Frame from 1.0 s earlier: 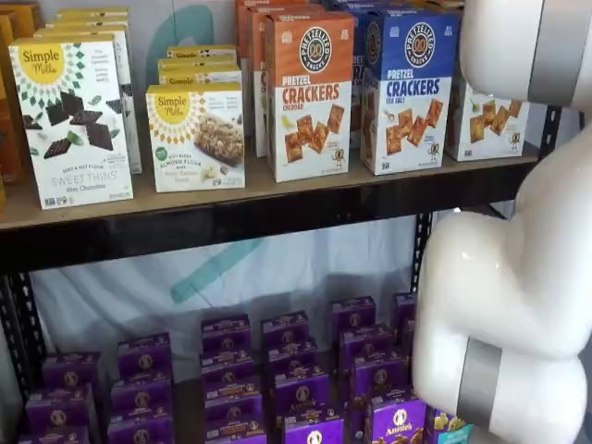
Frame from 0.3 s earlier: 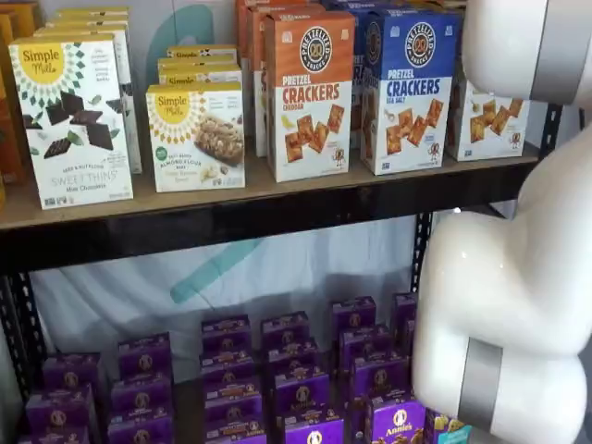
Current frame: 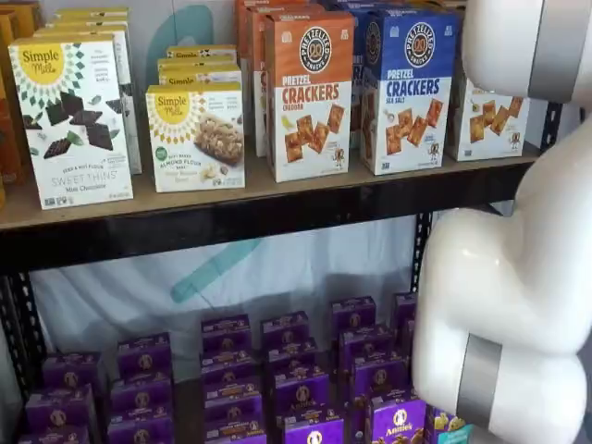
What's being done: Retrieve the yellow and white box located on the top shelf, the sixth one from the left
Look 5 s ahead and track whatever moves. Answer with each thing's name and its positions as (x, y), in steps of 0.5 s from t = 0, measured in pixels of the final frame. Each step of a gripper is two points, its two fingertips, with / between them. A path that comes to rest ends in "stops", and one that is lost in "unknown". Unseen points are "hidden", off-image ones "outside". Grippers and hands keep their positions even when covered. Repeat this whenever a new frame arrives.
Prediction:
robot gripper: (496, 90)/(586, 86) (489, 91)/(578, 87) (488, 84)/(575, 80) (486, 79)/(570, 75) (483, 75)/(566, 71) (478, 73)/(560, 69) (473, 72)/(555, 68) (470, 71)/(550, 68) (469, 72)/(546, 69) (469, 73)/(543, 70) (469, 73)/(541, 70)

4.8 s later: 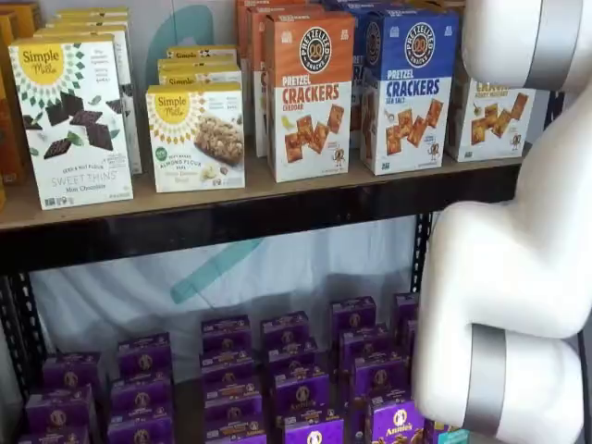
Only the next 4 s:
yellow and white pretzel cracker box: (495, 87) (495, 87) (495, 87) (495, 87) (496, 83) (503, 79) (508, 88) (509, 104) (510, 120)
robot gripper: (469, 73)/(541, 70) (469, 73)/(541, 70) (469, 73)/(541, 70) (469, 73)/(541, 70) (471, 70)/(543, 67) (478, 67)/(552, 64) (482, 76)/(559, 73) (482, 91)/(563, 87) (483, 106)/(567, 102)

